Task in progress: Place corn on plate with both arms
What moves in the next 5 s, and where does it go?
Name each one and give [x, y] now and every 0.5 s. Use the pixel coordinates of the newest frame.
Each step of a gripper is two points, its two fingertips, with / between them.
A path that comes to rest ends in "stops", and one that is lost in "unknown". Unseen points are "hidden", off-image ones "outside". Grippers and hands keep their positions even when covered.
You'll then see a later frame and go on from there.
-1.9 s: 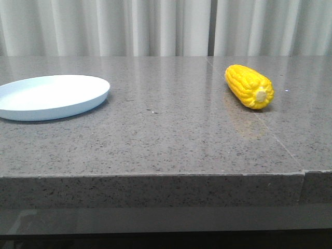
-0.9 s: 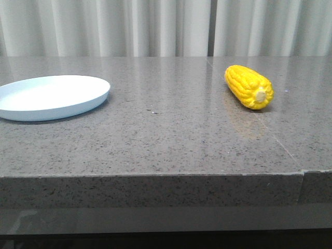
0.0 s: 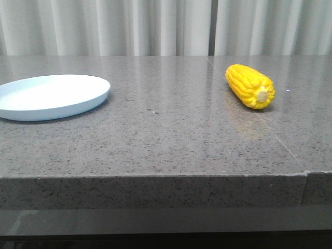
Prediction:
light blue plate: [50, 98] [50, 98] [50, 98] [50, 98] [51, 97] [53, 97] [54, 97] [67, 99] [107, 90] [130, 91] [132, 98]
robot's left gripper: outside outside outside outside outside outside/[23, 82] outside/[16, 94] [10, 87]/[12, 86] [68, 43]/[69, 43] [79, 80]/[83, 78] [16, 29]/[29, 28]

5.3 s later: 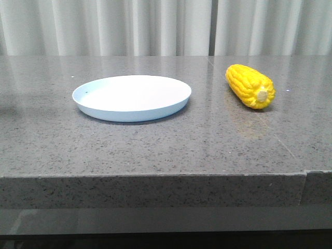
yellow corn cob: [250, 87] [250, 87] [250, 87] [250, 87] [250, 87] [250, 87] [250, 85] [211, 72] [157, 57] [146, 69] [134, 80]
robot's right gripper: outside outside outside outside outside [243, 45]/[278, 55] [232, 80]/[257, 87] [223, 28]/[246, 39] [140, 45]/[164, 59] [134, 74]/[159, 89] [146, 27]/[181, 49]

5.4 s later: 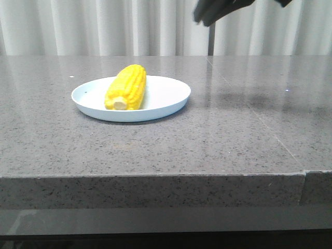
robot's right gripper: [200, 12]/[208, 17] outside outside outside outside outside outside outside outside outside outside

